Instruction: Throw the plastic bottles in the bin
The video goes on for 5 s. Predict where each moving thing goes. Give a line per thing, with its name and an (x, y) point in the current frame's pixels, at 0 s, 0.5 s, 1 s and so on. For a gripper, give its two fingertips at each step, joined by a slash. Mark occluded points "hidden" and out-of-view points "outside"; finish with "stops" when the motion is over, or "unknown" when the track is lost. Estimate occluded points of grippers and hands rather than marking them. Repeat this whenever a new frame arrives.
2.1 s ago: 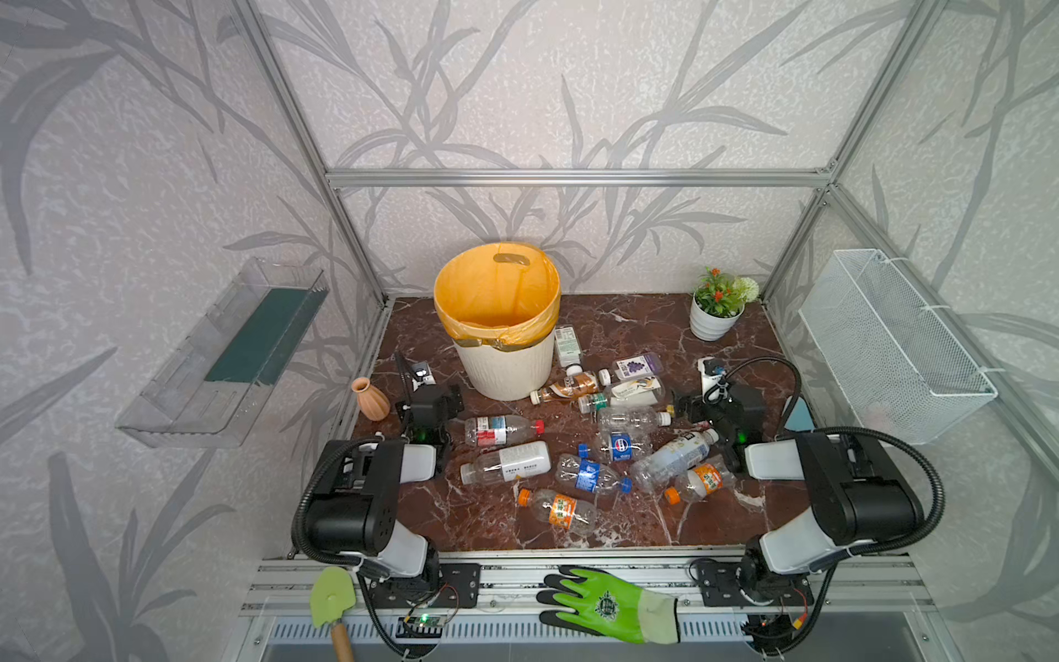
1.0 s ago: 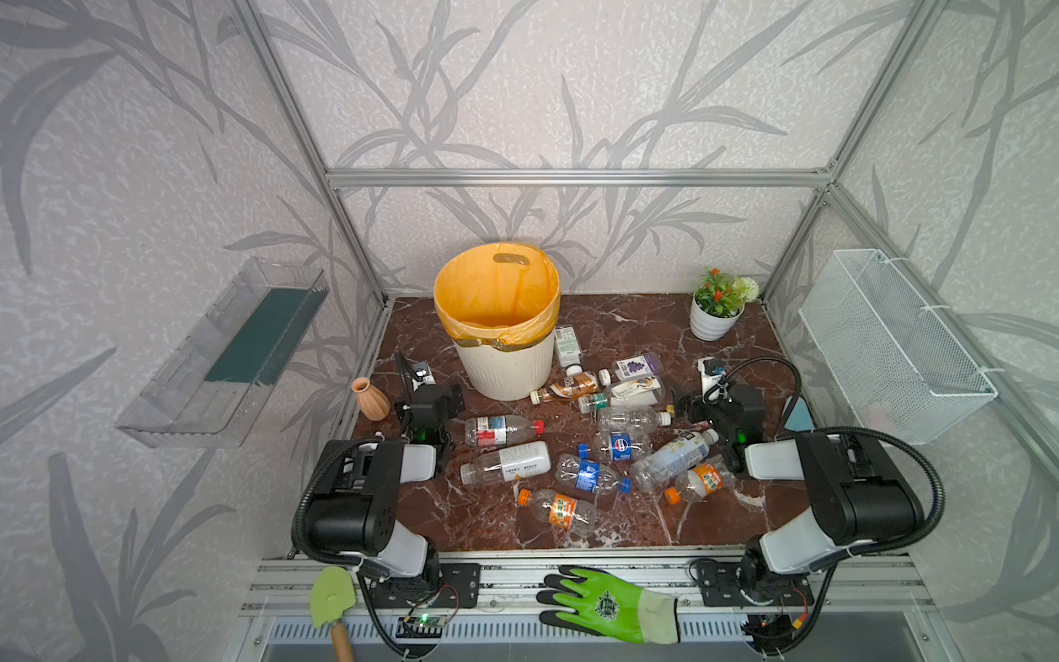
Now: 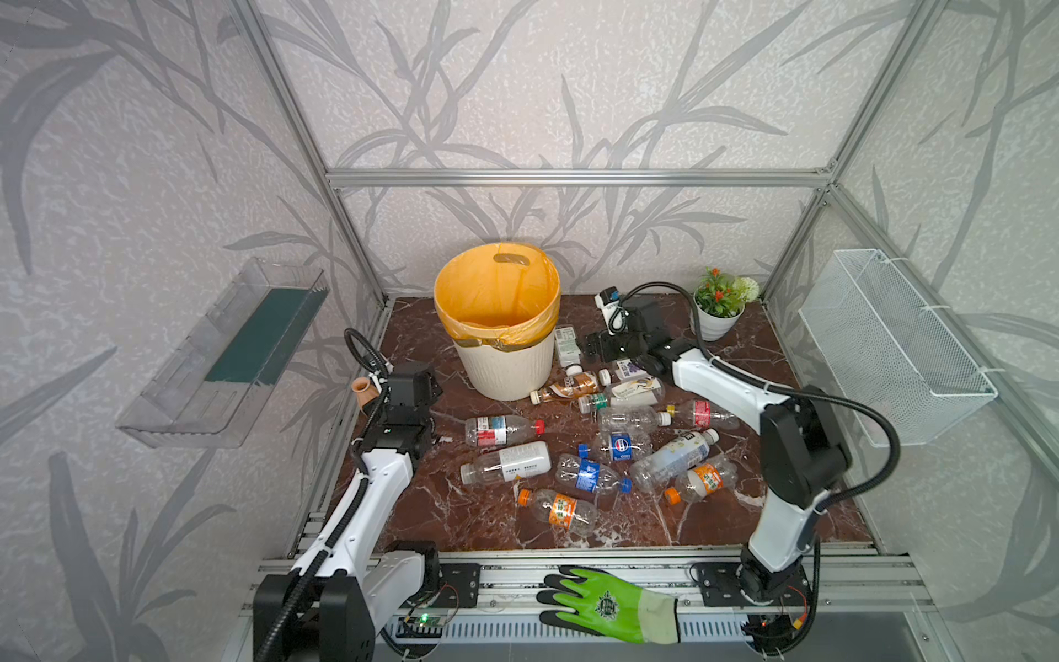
small clear bottle with pale label: (568, 349) (568, 349) (567, 350) (576, 344) (602, 288) (561, 247) (496, 309) hidden hidden hidden hidden
robot's left gripper: (380, 398)/(416, 374) (385, 411)/(420, 385) (385, 414)/(420, 388) (383, 416)/(419, 391) (380, 413)/(416, 386) (394, 411)/(435, 390) (393, 412)/(438, 395) (462, 402)/(500, 412) (496, 423)/(519, 454) (508, 442)/(521, 476) (509, 445)/(524, 477)
robot's right gripper: (578, 339)/(610, 328) (561, 349)/(592, 340) (556, 352)/(581, 344) (562, 353)/(581, 347) (594, 282)/(616, 279) (542, 246)/(563, 238) (554, 262)/(590, 247) (648, 332)/(683, 329) (683, 373)/(716, 382) (689, 371)/(720, 383) (691, 370)/(721, 383)

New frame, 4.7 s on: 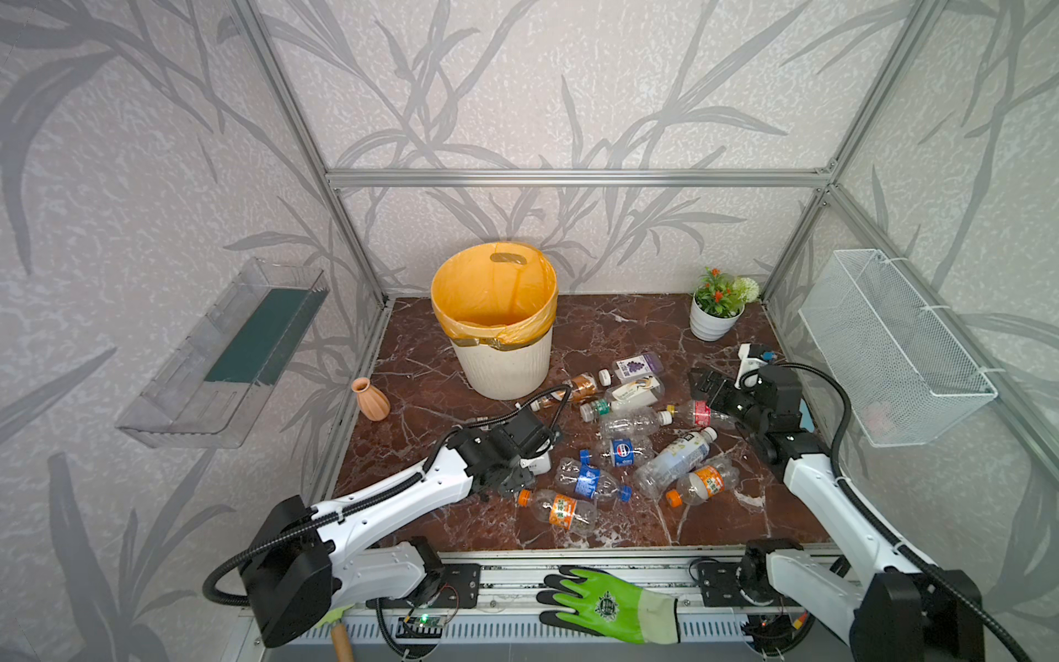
bottle with wide white label: (508, 463) (509, 466) (511, 468) (513, 472) (507, 433) (488, 379) (485, 291) (505, 304) (510, 323) stops
robot's left gripper: (507, 441)/(521, 474) (511, 448)/(525, 479) (516, 452)/(529, 479) (519, 458)/(530, 481) (522, 437)/(534, 458) (493, 360)/(517, 379) (479, 235)/(510, 249) (459, 243)/(510, 254) (436, 286)/(491, 302) (446, 359)/(495, 368) (445, 366)/(493, 374)
robot's right gripper: (690, 371)/(721, 383) (690, 370)/(720, 383) (687, 371)/(715, 384) (686, 372)/(714, 385) (686, 371)/(713, 384) (688, 366)/(714, 379) (693, 365)/(719, 376) (693, 367)/(720, 378) (654, 374)/(682, 385) (635, 377)/(663, 393) (624, 379)/(653, 395)

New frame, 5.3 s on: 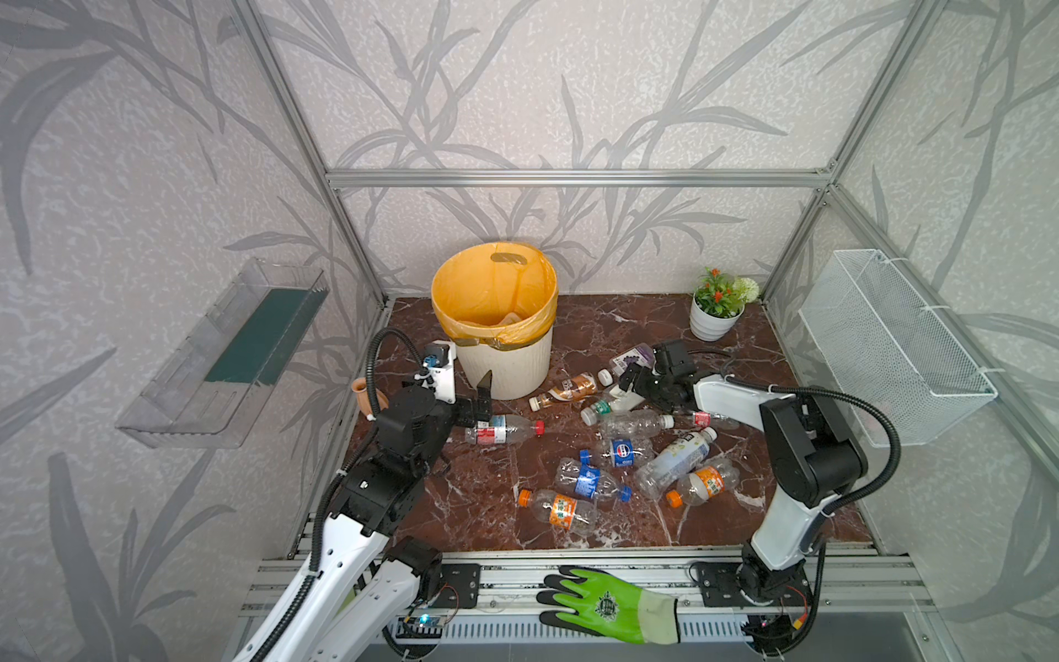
bottle with green neck band: (622, 399) (622, 397) (622, 396) (621, 392) (639, 339) (659, 283) (566, 269) (495, 300) (478, 307) stops
robot's left gripper: (442, 366)/(490, 373) (441, 366)/(490, 373) (441, 369)/(489, 376) (438, 370)/(487, 377) (435, 373)/(484, 379) (407, 388)/(458, 379) (407, 398)/(455, 386) (416, 397)/(464, 389) (424, 395)/(472, 388) stops
robot's right gripper: (619, 380)/(648, 397) (616, 372)/(638, 389) (619, 375)/(633, 388) (620, 368)/(631, 381) (634, 337)/(643, 349) (674, 255)/(683, 266) (549, 205)/(565, 215) (617, 212)/(649, 220) (636, 337)/(664, 355) (603, 337)/(634, 351) (602, 343)/(635, 356)

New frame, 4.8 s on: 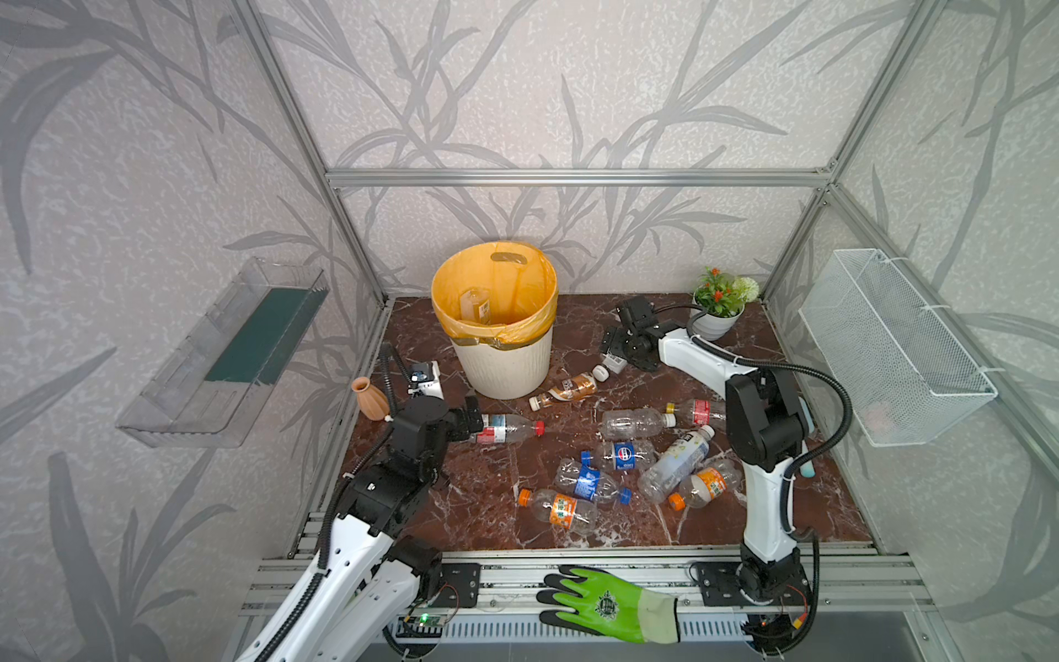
purple grape label bottle: (620, 354) (621, 354) (623, 356) (628, 346) (633, 282) (589, 213) hidden hidden hidden hidden hidden
robot's left gripper: (427, 398)/(474, 392) (427, 400)/(474, 395) (426, 401)/(473, 396) (422, 401)/(470, 395) (414, 405)/(462, 395) (426, 404)/(473, 397) (429, 398)/(477, 394) (470, 392)/(515, 402) (498, 397)/(539, 415) stops
robot's right gripper: (606, 344)/(639, 357) (598, 346)/(631, 358) (608, 352)/(631, 359) (614, 350)/(634, 358) (638, 275)/(654, 285) (531, 235)/(545, 237) (590, 240)/(623, 241) (666, 334)/(697, 343) (690, 384)/(719, 404) (688, 423)/(717, 445) (675, 438)/(705, 459)

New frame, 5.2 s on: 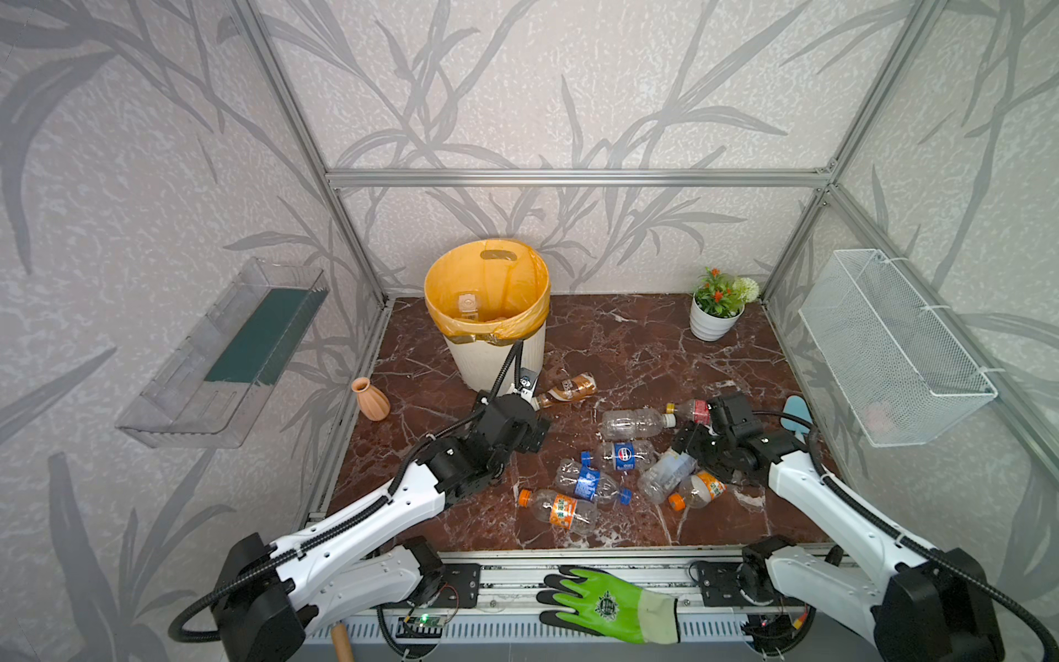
large clear bottle with white cap: (673, 465) (671, 465) (665, 464) (663, 455) (669, 388) (675, 260) (514, 250) (478, 311) stops
orange label bottle: (707, 485) (708, 486) (711, 489) (707, 485) (698, 471) (688, 458) (683, 450) stops
robot's left gripper: (501, 394)/(542, 414) (497, 394)/(539, 413) (495, 394)/(537, 413) (493, 393)/(535, 411) (469, 396)/(515, 406) (437, 410)/(485, 407) (433, 413)/(481, 409) (441, 410)/(489, 412) (470, 404)/(514, 414) (513, 389)/(550, 410) (554, 384)/(580, 409)
robot's right gripper: (672, 441)/(701, 461) (662, 444)/(691, 463) (656, 443)/(681, 461) (657, 436)/(676, 450) (670, 396)/(687, 408) (673, 246)/(685, 253) (496, 237)/(522, 238) (591, 255)/(627, 247) (659, 357)/(692, 367) (678, 381)/(707, 398) (692, 388)/(719, 408)

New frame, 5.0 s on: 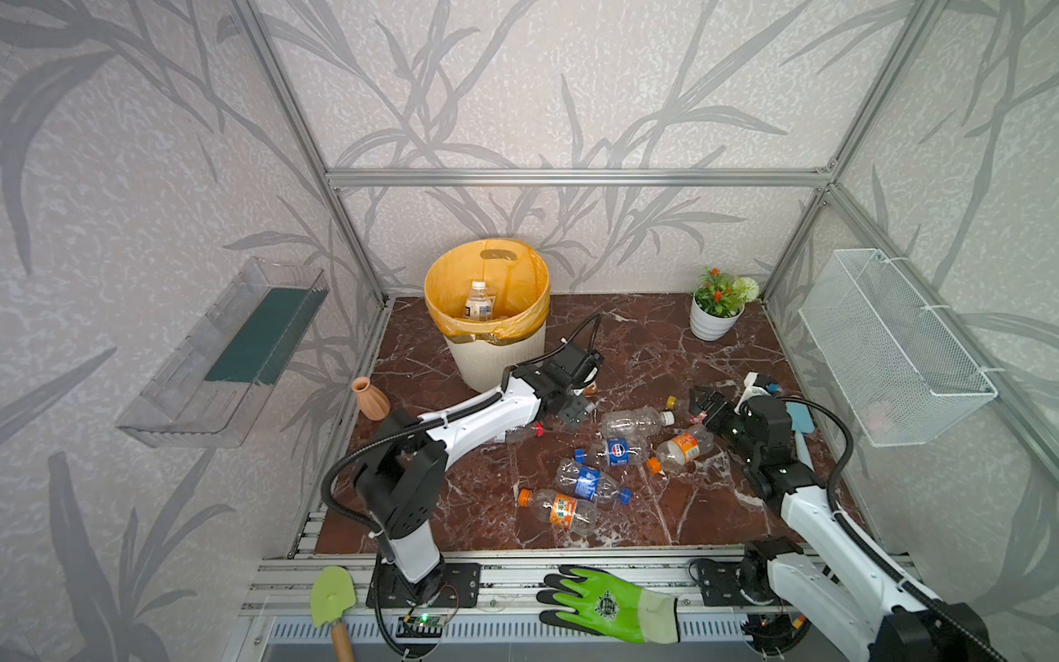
brown label bottle: (568, 391) (568, 391) (568, 392) (573, 380) (566, 340) (503, 283) (496, 265) hidden (482, 300) stops
robot's left gripper: (556, 383)/(581, 408) (562, 386)/(582, 410) (562, 386)/(579, 407) (570, 389)/(582, 403) (570, 337)/(587, 351) (479, 267)/(508, 278) (472, 270)/(517, 277) (443, 272)/(497, 284) (483, 338)/(529, 355) (488, 364)/(533, 379) (483, 364)/(528, 379)
robot's right gripper: (692, 388)/(720, 408) (702, 385)/(727, 406) (700, 385)/(724, 406) (702, 382)/(726, 404) (701, 379)/(722, 400) (695, 377)/(712, 396) (699, 376)/(716, 394) (698, 382)/(718, 402) (696, 393)/(715, 414) (687, 410)/(707, 431) (683, 431)/(705, 453)

